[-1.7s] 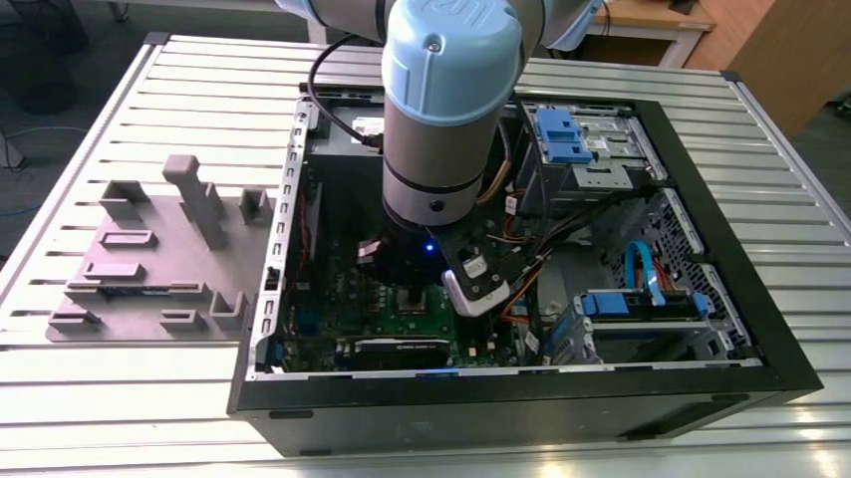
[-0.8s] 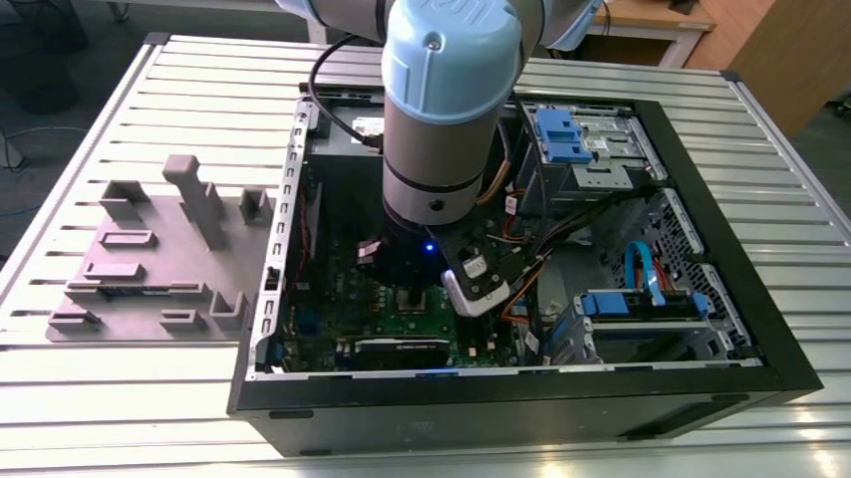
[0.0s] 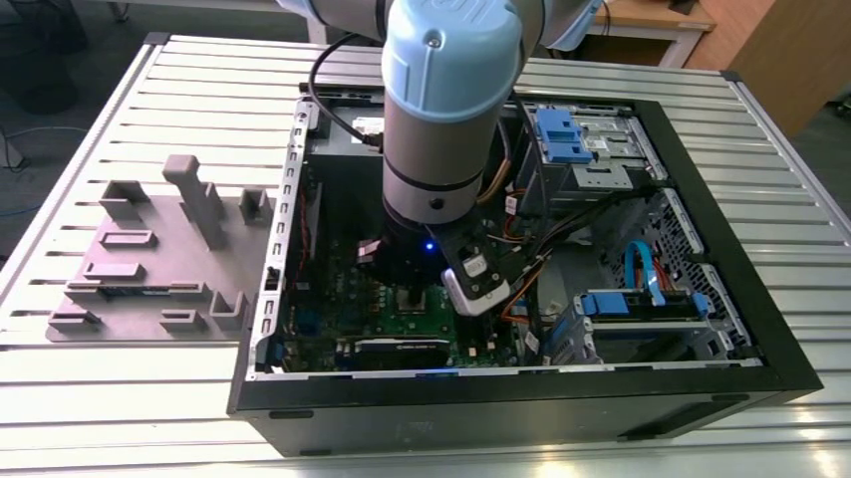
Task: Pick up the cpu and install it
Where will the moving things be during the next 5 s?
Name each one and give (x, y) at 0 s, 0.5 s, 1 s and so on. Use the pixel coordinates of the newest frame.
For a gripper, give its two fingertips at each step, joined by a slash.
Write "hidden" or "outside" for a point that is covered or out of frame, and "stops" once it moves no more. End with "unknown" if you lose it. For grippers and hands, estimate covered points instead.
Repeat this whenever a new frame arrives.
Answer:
gripper: (421, 301)/(421, 301) (421, 301)/(421, 301) (421, 301)/(421, 301) (421, 299)/(421, 299) (422, 292)/(422, 293) (424, 292)/(424, 292) (431, 291)/(431, 291) (437, 291)/(437, 291) (438, 291)/(438, 291) (440, 287)/(440, 287) (441, 284)/(441, 284)

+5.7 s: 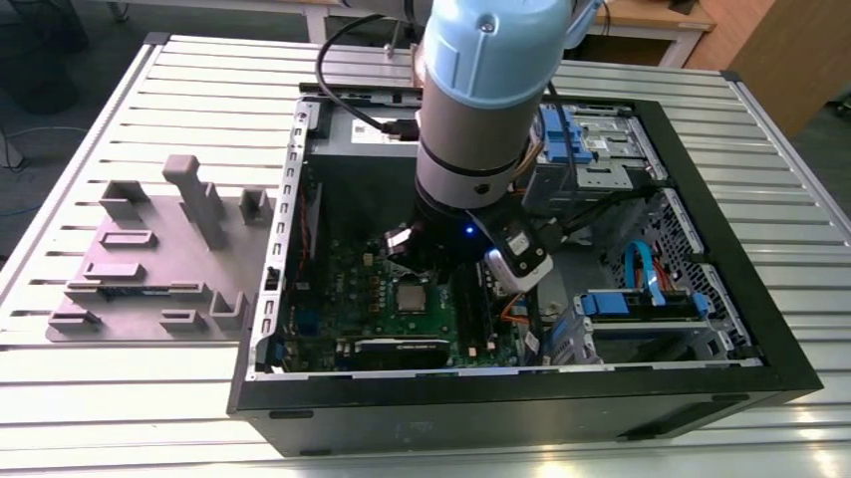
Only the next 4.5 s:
gripper: (446, 282)/(446, 282) (450, 280)/(449, 280) (451, 274)/(451, 274) (452, 268)/(452, 269) (451, 264)/(451, 264) stops

